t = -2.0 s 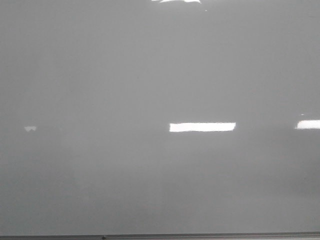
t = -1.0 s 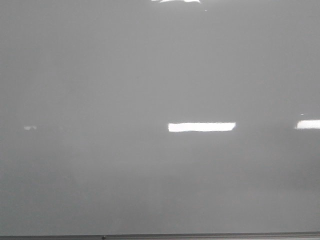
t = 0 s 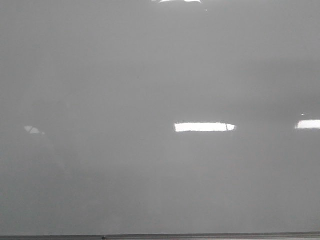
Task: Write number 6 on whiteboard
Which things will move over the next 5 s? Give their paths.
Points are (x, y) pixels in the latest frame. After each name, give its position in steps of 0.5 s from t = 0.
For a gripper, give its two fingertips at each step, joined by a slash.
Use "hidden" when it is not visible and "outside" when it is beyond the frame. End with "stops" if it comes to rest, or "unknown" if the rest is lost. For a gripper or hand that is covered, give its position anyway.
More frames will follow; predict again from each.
whiteboard marker with taped attachment: hidden hidden hidden hidden hidden hidden (70, 69) (142, 66) (159, 63) (189, 62) (268, 41)
left gripper: outside outside outside outside outside outside (58, 93)/(68, 82) (125, 95)/(137, 84) (143, 94)/(156, 82) (151, 101)/(155, 56) (150, 89)/(162, 69)
right gripper: outside outside outside outside outside outside outside (200, 73)/(181, 46) (195, 72)/(178, 46) (224, 70)/(206, 43) (300, 47)/(289, 25)

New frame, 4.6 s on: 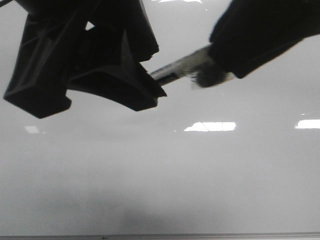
whiteboard marker with taped attachment: (195, 61) (283, 37) (243, 45) (200, 53) (165, 62) (157, 72) (168, 71) (161, 57) (153, 51) (157, 54) (69, 38)
left gripper: (153, 103)/(154, 51) (150, 86)/(164, 73) outside outside outside outside outside (140, 101)/(139, 43) (141, 96)/(144, 51) (142, 86)/(153, 64) (58, 64)/(67, 46)
right gripper: (230, 70)/(212, 42) (315, 43)/(305, 21) (268, 52)/(257, 29) (217, 63)/(206, 37) (176, 74)/(163, 46) (168, 84)/(155, 55) (191, 83)/(178, 56) (201, 70)/(186, 40) (201, 68)/(183, 34) (209, 75)/(191, 40) outside

